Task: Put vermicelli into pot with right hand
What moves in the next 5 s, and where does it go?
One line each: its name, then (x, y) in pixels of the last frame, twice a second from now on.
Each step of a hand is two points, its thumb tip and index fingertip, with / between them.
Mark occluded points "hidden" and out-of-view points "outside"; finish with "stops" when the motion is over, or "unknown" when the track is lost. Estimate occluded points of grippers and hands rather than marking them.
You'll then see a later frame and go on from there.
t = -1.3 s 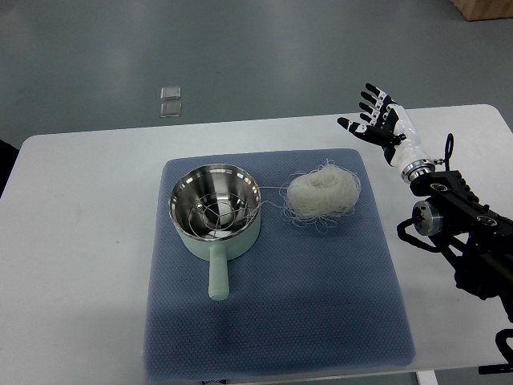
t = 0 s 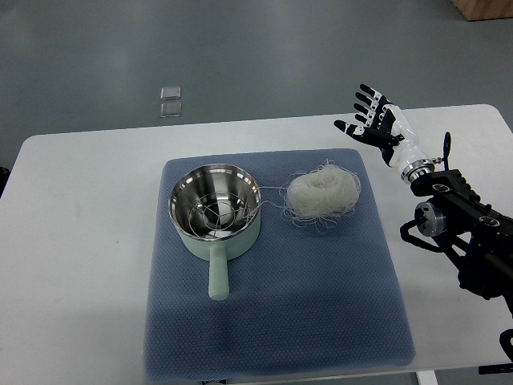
white vermicelli bundle: (322, 193) (322, 193) (322, 193) (322, 193) (322, 194) (321, 194) (321, 181) (264, 136) (214, 163) (209, 190) (212, 204)
right robot hand: (335, 123)/(361, 85) (331, 125)/(354, 84) (325, 138)/(336, 90) (317, 184)/(291, 129) (328, 206)/(286, 166) (333, 216)/(289, 180) (331, 190)/(300, 161) (280, 144)/(247, 112) (232, 168)/(193, 135) (232, 179)/(187, 139) (264, 156)/(235, 105)

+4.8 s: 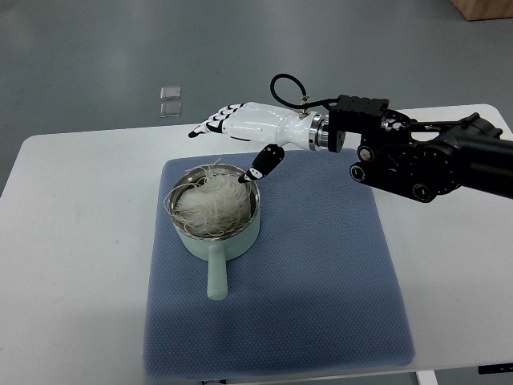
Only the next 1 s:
right robot hand: (240, 180)/(189, 136) (301, 119)/(305, 59) (343, 117)/(365, 82)

